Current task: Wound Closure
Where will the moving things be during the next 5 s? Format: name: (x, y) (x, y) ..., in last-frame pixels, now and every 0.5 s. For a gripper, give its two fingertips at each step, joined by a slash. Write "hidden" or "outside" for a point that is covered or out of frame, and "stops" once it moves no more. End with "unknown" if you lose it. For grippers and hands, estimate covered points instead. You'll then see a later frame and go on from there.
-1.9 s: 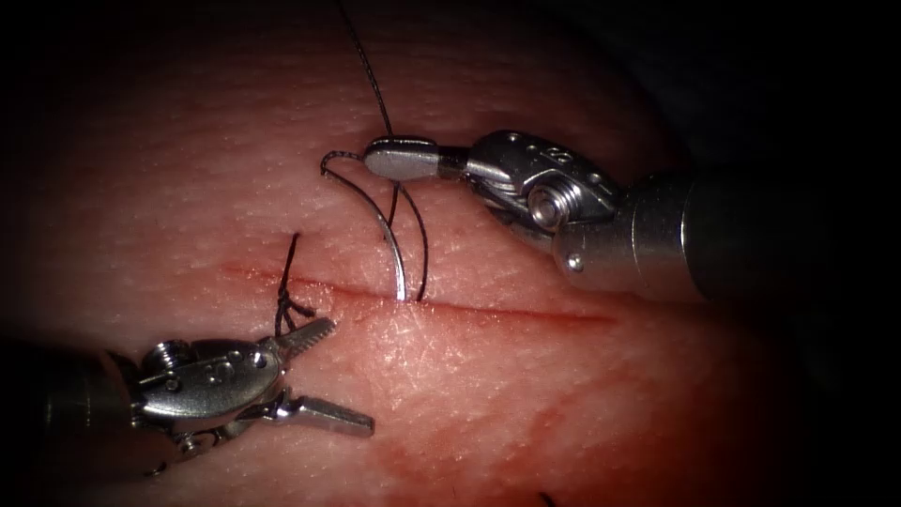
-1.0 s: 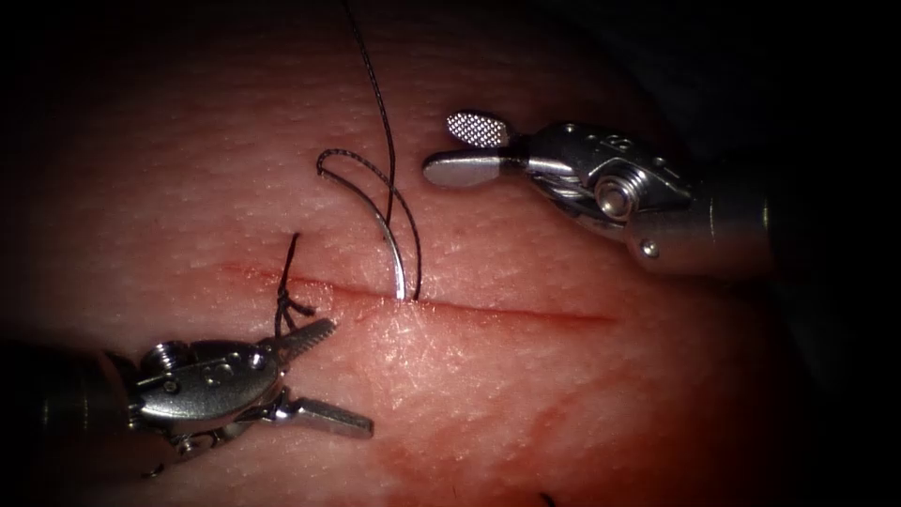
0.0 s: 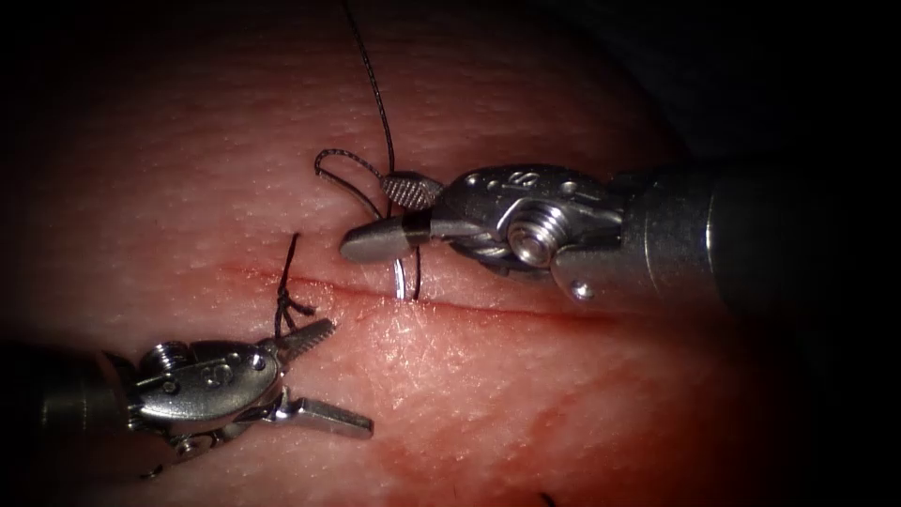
curved suture needle: (383, 231) (383, 231) (383, 231) (383, 231) (383, 231) (383, 231) (380, 231) (385, 228) (389, 219) (368, 213) (362, 210)
black suture thread: (384, 155) (380, 155) (376, 155) (376, 155) (376, 155) (378, 158) (374, 159) (370, 155) (365, 144) stops
left gripper: (334, 324)/(372, 428) (334, 324)/(372, 428) (334, 324)/(372, 428) (334, 325)/(373, 428) (334, 327)/(372, 430) (334, 328)/(372, 431) (334, 329)/(373, 431) (335, 331)/(374, 428) (336, 350)/(370, 441) (331, 384)/(362, 473) (338, 397)/(369, 484)
right gripper: (339, 249)/(381, 183) (343, 241)/(381, 180) (335, 237)/(370, 172) (328, 258)/(369, 187) (329, 258)/(367, 191) (321, 251)/(356, 188) (322, 234)/(346, 193) (326, 212)/(340, 186) (331, 182)/(342, 155) (309, 160)/(319, 134) (304, 148)/(315, 123)

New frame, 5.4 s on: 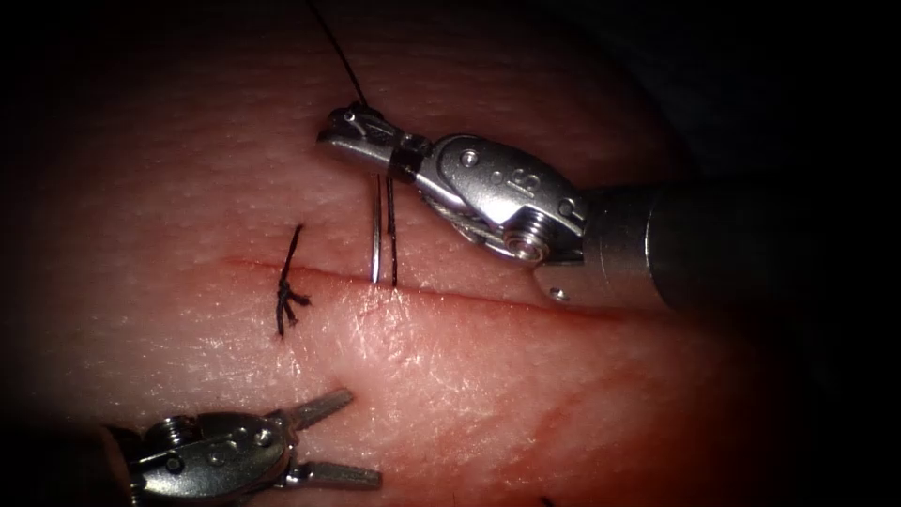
curved suture needle: (373, 208) (373, 204) (370, 204) (369, 210) (355, 241) (338, 283) (315, 342) (306, 359) (306, 355) (313, 339) (328, 313)
black suture thread: (370, 137) (375, 134) (379, 135) (379, 137) (376, 141) (370, 155) (358, 173) (355, 183) (353, 177) (358, 171) (374, 169)
left gripper: (351, 396)/(381, 480) (355, 398)/(383, 484) (353, 400)/(379, 489) (349, 406)/(374, 494) (348, 411)/(372, 501) (341, 420)/(367, 505) (324, 428)/(348, 505) (308, 438)/(331, 505) (314, 425)/(337, 505) (317, 410)/(340, 499) (310, 397)/(338, 489)
right gripper: (318, 138)/(331, 114) (319, 133)/(334, 109) (317, 135)/(332, 113) (318, 149)/(332, 131) (304, 173)/(313, 163) (286, 227)/(291, 221) (270, 287)/(275, 282) (266, 306)/(270, 300) (258, 293)/(265, 287) (257, 268)/(273, 255) (298, 266)/(320, 242)

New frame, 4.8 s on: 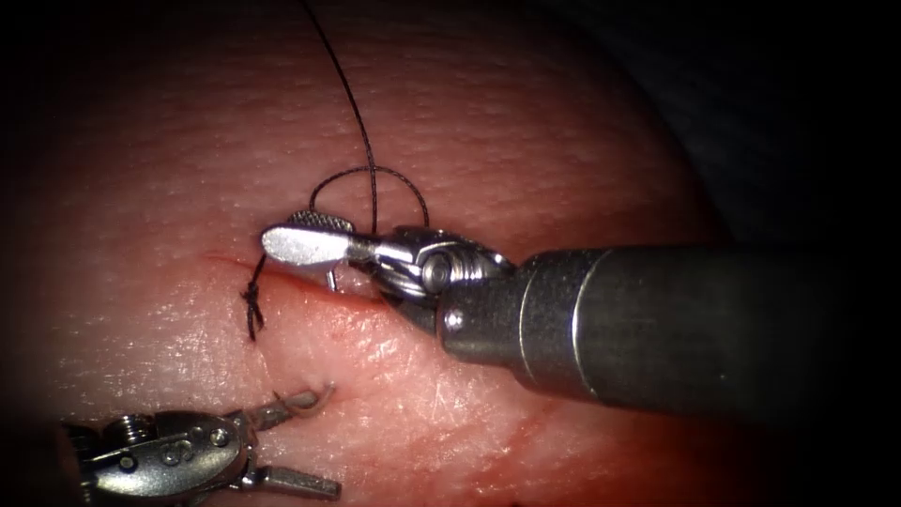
curved suture needle: (324, 318) (331, 311) (338, 308) (344, 307) (345, 311) (342, 314) (338, 296) (313, 267) (301, 251) (286, 185) (271, 120)
black suture thread: (367, 168) (378, 171) (383, 173) (387, 174) (386, 179) (380, 188) (375, 193) (371, 189) (369, 186) (366, 172) (364, 159)
left gripper: (317, 399)/(339, 490) (294, 374)/(320, 485) (291, 348)/(306, 467) (339, 342)/(342, 455) (377, 342)/(377, 418) (389, 343)/(389, 372) (388, 337)/(385, 362) (366, 301)/(362, 320) (351, 262)/(349, 270) (336, 192)/(337, 213) (322, 121)/(324, 155)
right gripper: (262, 241)/(289, 220) (326, 295)/(344, 264) (404, 319)/(414, 275) (463, 346)/(468, 295) (467, 372)/(472, 317) (448, 390)/(456, 327) (411, 414)/(425, 327) (379, 413)/(397, 324) stops

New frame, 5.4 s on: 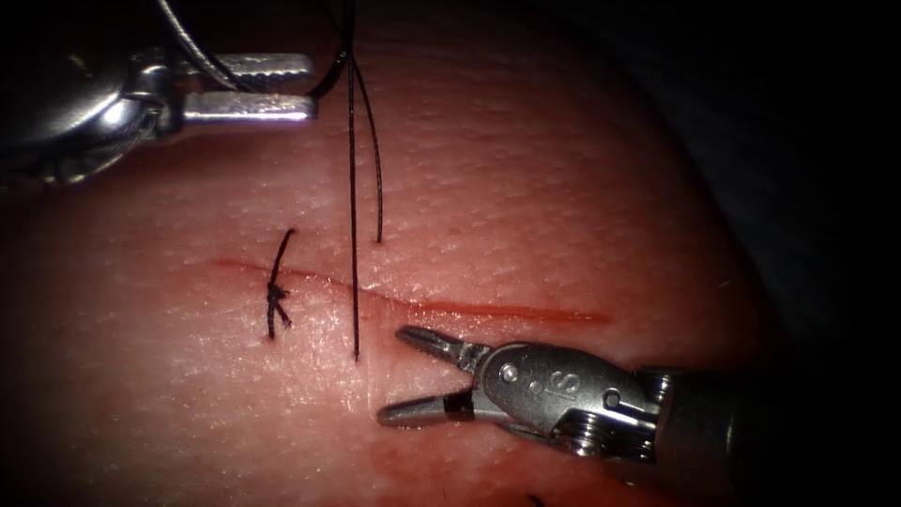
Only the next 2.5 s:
curved suture needle: (259, 68) hidden hidden (211, 138) (194, 233) (176, 265)
black suture thread: (362, 148) (355, 150) (353, 151) (372, 148) (369, 164) (358, 168)
left gripper: (311, 65)/(314, 108) outside outside (252, 146)/(253, 186) (235, 246)/(239, 281) (218, 275)/(224, 308)

